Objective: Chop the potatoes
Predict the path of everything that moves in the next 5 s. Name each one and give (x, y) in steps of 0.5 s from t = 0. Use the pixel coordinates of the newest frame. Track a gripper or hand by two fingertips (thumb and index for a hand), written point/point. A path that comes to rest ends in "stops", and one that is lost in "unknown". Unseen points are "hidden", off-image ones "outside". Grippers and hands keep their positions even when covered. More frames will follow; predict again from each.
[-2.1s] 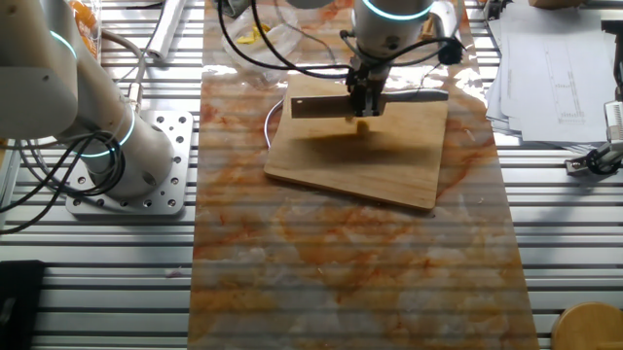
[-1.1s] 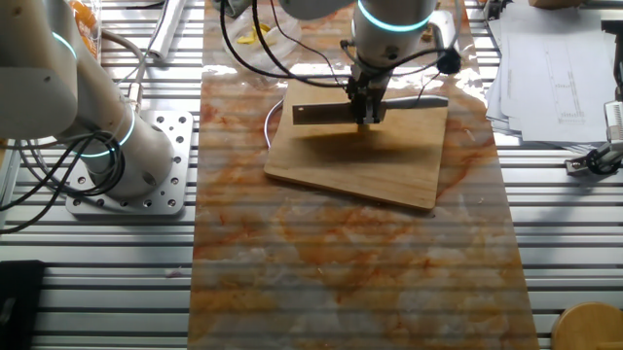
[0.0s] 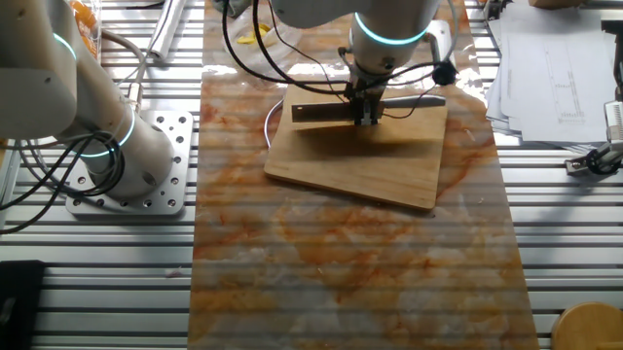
human hand: outside outside outside outside outside outside outside outside (291, 99)/(279, 110) (296, 92)/(283, 105) (303, 79)/(290, 97)
gripper: (355, 118)/(355, 119) (352, 116)/(352, 117) (356, 117)/(356, 117) (355, 116)/(355, 117) (355, 118)/(355, 118) (356, 121)/(356, 121) (357, 122)/(357, 123) (358, 127)/(358, 128) (353, 127)/(353, 128) (348, 128)/(348, 128) (353, 132)/(353, 132)

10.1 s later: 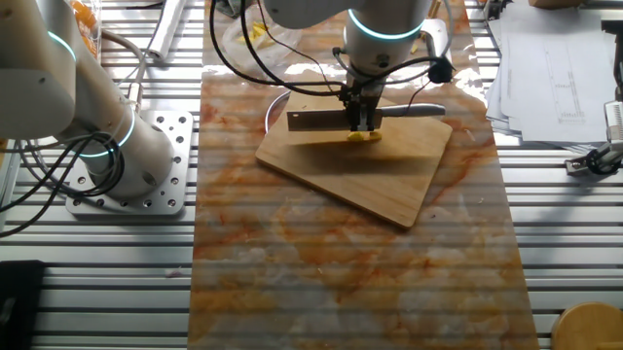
steel cleaver: (359, 118) (360, 119) (363, 123) (363, 121) (358, 116) (363, 119) (369, 121) (371, 122) (371, 122) (372, 122) (369, 118)
gripper: (352, 127)/(352, 128) (353, 129)/(353, 130) (357, 134)/(357, 134) (355, 130)/(355, 131) (353, 129)/(353, 129) (358, 133)/(358, 134) (363, 133)/(363, 134) (363, 132)/(363, 133) (364, 132)/(364, 133) (364, 133)/(364, 133) (362, 127)/(362, 128)

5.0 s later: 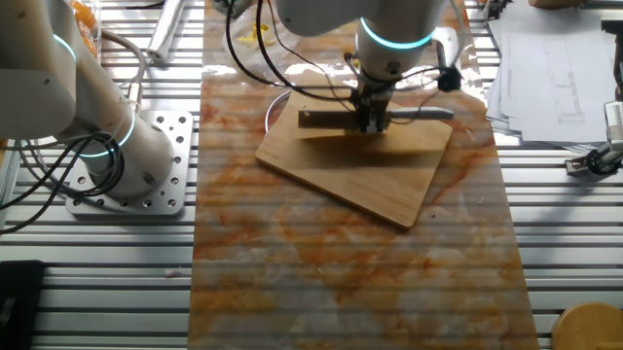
steel cleaver: (369, 118) (364, 107) (368, 122) (370, 127) (371, 130) (366, 131) (359, 130) (359, 117) (366, 101) (377, 88) (387, 69)
gripper: (362, 127)/(362, 128) (356, 116)/(356, 117) (361, 132)/(361, 132) (364, 139)/(364, 140) (364, 140)/(364, 140) (361, 139)/(361, 140) (355, 141)/(355, 142) (354, 124)/(354, 125) (365, 109)/(365, 110) (366, 100)/(366, 100) (378, 81)/(378, 81)

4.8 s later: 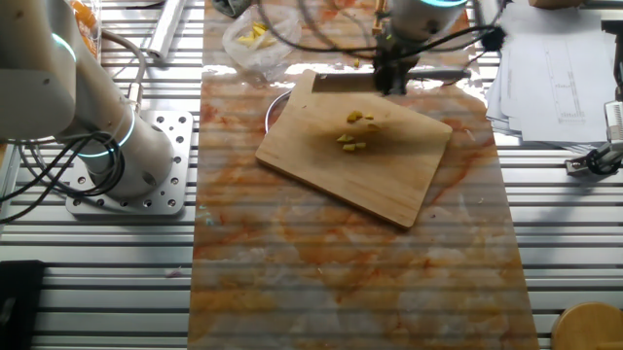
steel cleaver: (385, 80) (390, 52) (390, 43) (386, 42) (378, 51) (376, 52) (381, 46) stops
gripper: (376, 89)/(377, 89) (382, 65)/(382, 65) (381, 53)/(381, 53) (379, 56)/(379, 57) (369, 68)/(370, 69) (368, 68)/(368, 69) (372, 61)/(372, 61) stops

